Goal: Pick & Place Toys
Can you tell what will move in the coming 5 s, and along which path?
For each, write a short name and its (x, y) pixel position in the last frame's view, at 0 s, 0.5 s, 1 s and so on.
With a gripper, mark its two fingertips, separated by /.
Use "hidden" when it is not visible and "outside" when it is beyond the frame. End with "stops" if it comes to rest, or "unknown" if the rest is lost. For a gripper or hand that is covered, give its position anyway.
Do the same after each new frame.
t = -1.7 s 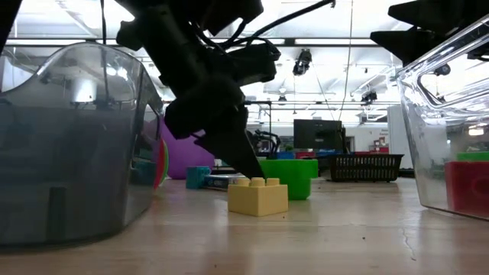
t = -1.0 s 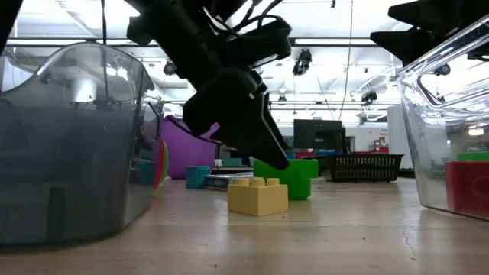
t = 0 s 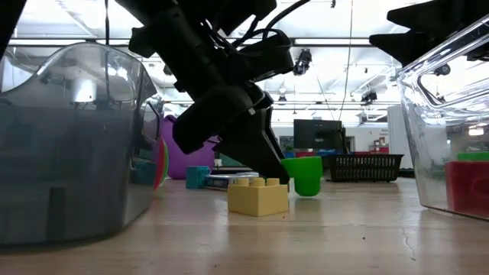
green toy block: (295, 176) (324, 82) (357, 9) (406, 20) (452, 61) (462, 168) stops
grey translucent bin: (76, 149) (76, 149) (76, 149) (76, 149) (76, 149) (76, 149) (76, 149) (74, 148) (69, 146) (64, 145) (63, 145)
robot's left gripper: (285, 173)/(283, 180) (332, 106)/(335, 105) (361, 3)/outside (451, 12)/outside (451, 51)/(487, 16) (426, 25)/outside (299, 85)/(279, 65) (279, 134)/(255, 137) (263, 144)/(223, 154) (308, 98)/(283, 109) (320, 93)/(316, 116)

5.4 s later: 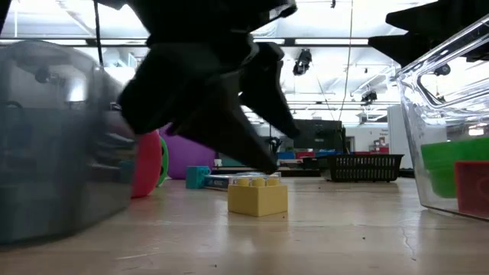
yellow toy brick: (258, 197) (244, 199) (227, 200) (223, 200) (223, 200) (223, 200) (225, 200) (227, 200) (257, 183) (323, 114) hidden
grey translucent bin: (57, 145) (48, 144) (42, 144) (42, 144) (40, 143) (37, 143) stops
robot's left gripper: (295, 135)/(272, 171) (283, 147)/(246, 181) (273, 151)/(227, 184) (275, 120)/(231, 139) (269, 146)/(200, 161) (258, 154)/(196, 167) (253, 187)/(187, 215) (252, 197)/(203, 219) (250, 197)/(227, 209) (318, 128)/(311, 135) outside

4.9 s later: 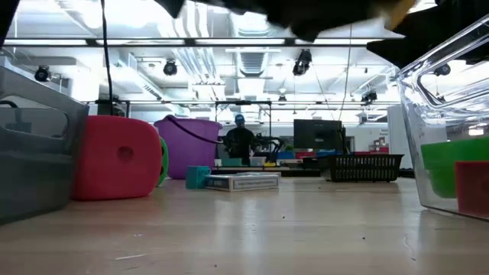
green toy block: (462, 168) (462, 168) (462, 168) (462, 168) (462, 168) (462, 170) (461, 172) (457, 172) (453, 172) stops
yellow toy brick: (397, 11) (468, 3) (478, 33) (483, 48) (483, 48) hidden hidden hidden hidden hidden hidden
robot's left gripper: (401, 6)/outside outside outside outside outside outside (467, 47)/outside (363, 38)/(371, 15) (244, 115)/(248, 119) (210, 152)/(221, 153) (196, 158)/(207, 160)

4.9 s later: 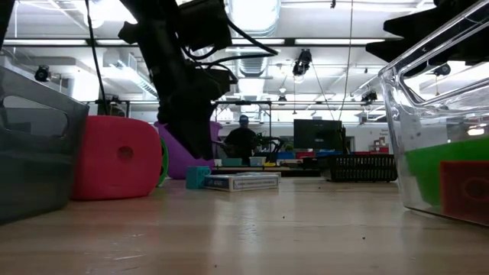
teal toy brick: (198, 177) (198, 177) (202, 177) (210, 176) (214, 176) (214, 176) (214, 176) (215, 176) (234, 146) (271, 84) (309, 20)
robot's left gripper: (197, 157)/(208, 159) (190, 166)/(200, 168) (191, 178)/(199, 181) (197, 178)/(197, 178) (209, 164)/(209, 164) (213, 157)/(219, 163) (208, 172)/(217, 180) (211, 175)/(214, 178) (216, 163)/(219, 166) (270, 97)/(273, 95) outside

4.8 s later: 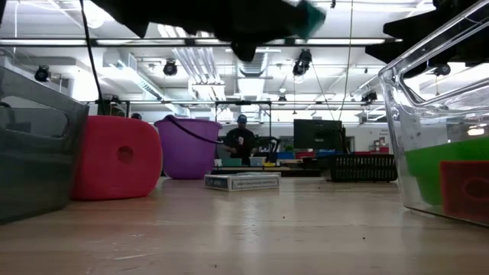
teal toy brick: (309, 20) hidden (422, 11) hidden hidden hidden hidden hidden (487, 203) stops
robot's left gripper: (307, 28)/(307, 20) outside outside (455, 33)/(469, 21) (458, 33)/(474, 17) (455, 38)/outside (456, 33)/outside outside (230, 14)/outside (145, 44)/(117, 23) (124, 52)/(89, 32)
robot's right gripper: (380, 32)/(364, 50) (380, 31)/(364, 50) (379, 32)/(364, 50) (379, 33)/(363, 51) (379, 33)/(363, 51) (379, 34)/(363, 52) (379, 34)/(363, 52) (378, 37)/(362, 54) (377, 39)/(362, 56) (375, 40)/(360, 58) (368, 50)/(357, 64)

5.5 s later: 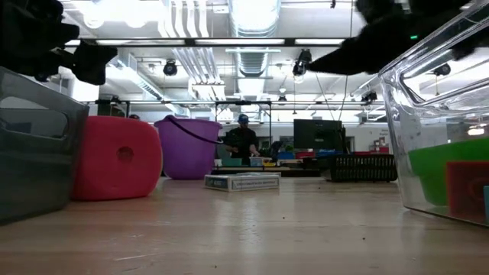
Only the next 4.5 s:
blue and white playing card box: (241, 181) (241, 181) (241, 181) (241, 181) (241, 181) (236, 171) (230, 165) (227, 178) stops
robot's left gripper: (117, 52)/(80, 33) (119, 64)/(86, 43) (114, 93)/(81, 75) stops
robot's right gripper: (315, 64)/(308, 68) (254, 110)/(241, 107) (262, 123)/(247, 119) (258, 101)/(244, 100) (262, 147)/(242, 143) (252, 182)/(229, 175) (252, 189)/(229, 182) (237, 181)/(225, 174) (242, 183)/(226, 176) (242, 190)/(225, 181)

